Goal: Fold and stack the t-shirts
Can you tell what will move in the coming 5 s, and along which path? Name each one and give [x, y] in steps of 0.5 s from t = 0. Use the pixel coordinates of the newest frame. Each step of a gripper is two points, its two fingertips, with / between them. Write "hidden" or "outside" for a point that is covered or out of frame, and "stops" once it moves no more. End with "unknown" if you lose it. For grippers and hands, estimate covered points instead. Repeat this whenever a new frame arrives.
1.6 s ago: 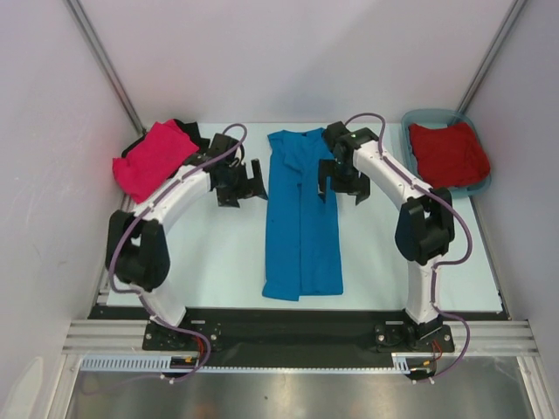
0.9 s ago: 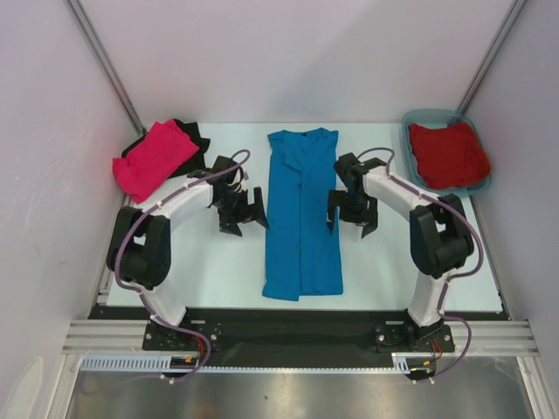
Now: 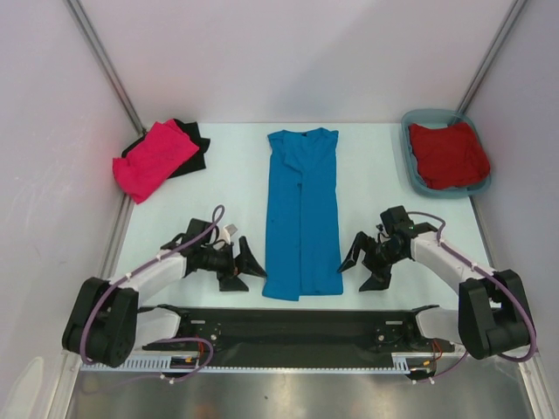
blue t-shirt: [303, 214] [303, 214] [303, 214] [303, 214] [303, 214] [303, 214] [304, 216] [308, 230] [309, 226] [309, 215] [309, 206]
robot's left gripper: [248, 288]/[265, 275] [251, 279]/[267, 266] [271, 273]/[287, 265] [264, 290]/[280, 281] [269, 291]/[284, 282] [273, 292]/[275, 291] [273, 295]/[273, 295] [277, 304]/[277, 304] [291, 289]/[291, 289] [295, 261]/[295, 261] [295, 225]/[295, 225]
robot's right gripper: [339, 271]/[359, 288] [337, 269]/[353, 283] [332, 270]/[346, 284] [329, 283]/[342, 295] [325, 280]/[338, 292] [337, 287]/[338, 288] [344, 290]/[344, 290] [349, 313]/[349, 313] [342, 295]/[342, 295] [330, 265]/[330, 265] [332, 224]/[332, 224]

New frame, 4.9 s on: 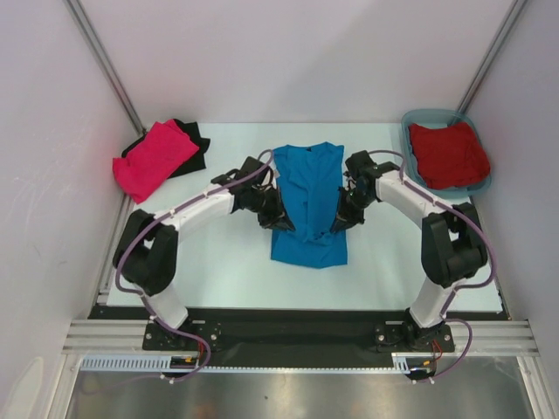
robot's left gripper: [294, 230]/[294, 230] [287, 219]/[287, 219] [281, 213]/[281, 213] [272, 209]/[290, 198] [265, 201]/[284, 190] [259, 228]/[278, 218] [267, 237]/[282, 227] [270, 248]/[282, 237] [277, 251]/[286, 239] [283, 254]/[289, 247] [283, 255]/[283, 255]
robot's right gripper: [333, 232]/[333, 232] [333, 216]/[333, 216] [337, 211]/[337, 211] [332, 203]/[343, 208] [338, 195]/[351, 200] [346, 225]/[360, 230] [340, 239]/[352, 246] [335, 239]/[345, 248] [332, 241]/[340, 248] [337, 247]/[338, 249] [337, 249]/[337, 250]

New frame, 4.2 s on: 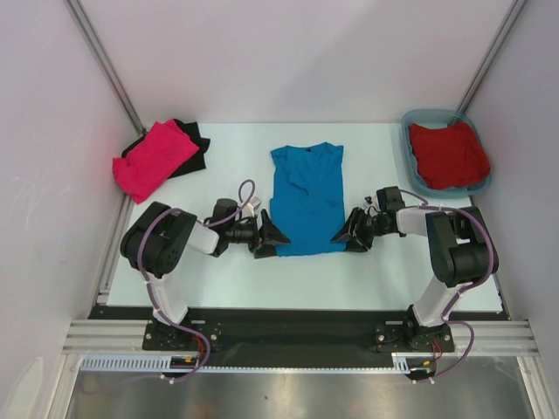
blue t-shirt: [308, 201] [309, 205] [309, 209] [310, 221] [310, 231] [310, 221] [309, 214] [310, 212] stops
robot's left gripper: [282, 253]/[290, 242] [283, 255]/[284, 254] [280, 258]/[280, 258] [273, 273]/[273, 273] [270, 265]/[270, 265] [283, 222]/[283, 222] [284, 190]/[284, 190] [287, 195]/[289, 194] [277, 186]/[286, 177] [272, 160]/[281, 150] [298, 170]/[303, 160]
robot's right gripper: [332, 241]/[339, 249] [337, 248]/[337, 249] [338, 254]/[339, 254] [344, 269]/[345, 269] [348, 268]/[349, 269] [343, 228]/[344, 228] [331, 189]/[332, 189] [336, 192]/[337, 192] [340, 182]/[346, 186] [348, 154]/[357, 161] [320, 172]/[326, 179]

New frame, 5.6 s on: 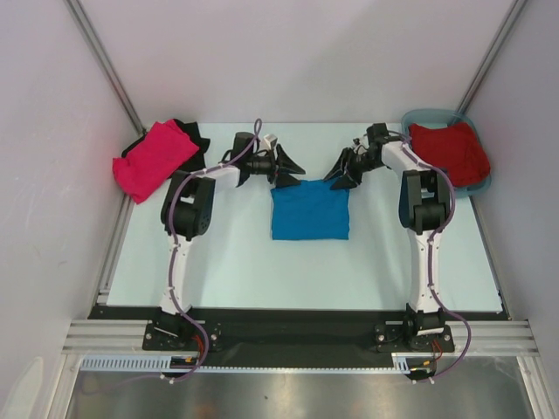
robot's left gripper: [301, 182]/[305, 172] [297, 176]/[301, 167] [290, 179]/[294, 170] [280, 167]/[286, 160] [265, 178]/[274, 172] [271, 190]/[278, 182] [285, 180]/[289, 172] stops
robot's right gripper: [325, 181]/[331, 188] [333, 179]/[338, 186] [337, 177]/[343, 184] [344, 166]/[351, 172] [351, 181]/[360, 187] [345, 187]/[353, 193] [336, 188]/[342, 194] [343, 188]/[349, 193] [356, 186]/[356, 186] [351, 188]/[351, 188] [334, 191]/[334, 191]

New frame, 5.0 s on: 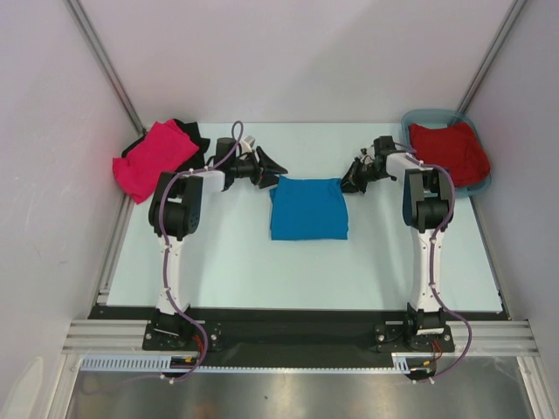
robot's left gripper: [283, 180]/[287, 171] [282, 180]/[286, 171] [276, 177]/[280, 168] [273, 172]/[277, 164] [281, 174]/[286, 166] [275, 177]/[282, 171] [266, 195]/[266, 195] [263, 188]/[263, 188] [268, 189]/[268, 189] [281, 187]/[281, 187] [274, 192]/[274, 192]
robot's right gripper: [334, 191]/[334, 191] [354, 184]/[354, 184] [338, 168]/[338, 168] [334, 180]/[334, 180] [343, 191]/[343, 191] [350, 189]/[350, 189] [354, 178]/[354, 178] stops

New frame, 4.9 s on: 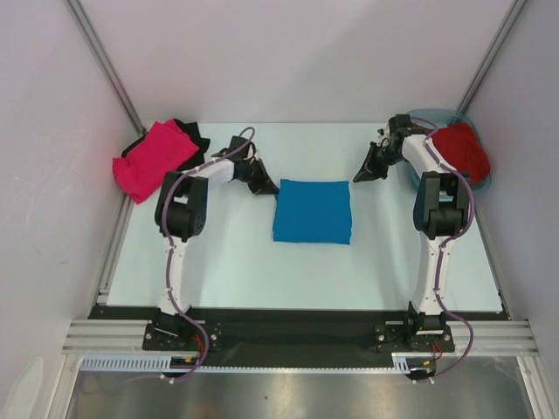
robot's left gripper: [279, 192]/[279, 192] [265, 189]/[265, 189] [281, 194]/[281, 194] [288, 193]/[288, 193] [262, 174]/[262, 174] [293, 176]/[293, 176] [301, 182]/[301, 182] [294, 195]/[294, 195] [280, 187]/[280, 187] [242, 157]/[253, 154] [236, 185]/[265, 180]
robot's right gripper: [356, 181]/[356, 181] [355, 183]/[355, 183] [356, 183]/[356, 183] [356, 182]/[356, 182] [349, 179]/[349, 179] [341, 183]/[341, 183] [342, 196]/[342, 196] [352, 202]/[352, 202] [360, 200]/[360, 200] [370, 151]/[381, 155] [315, 184]/[347, 183]

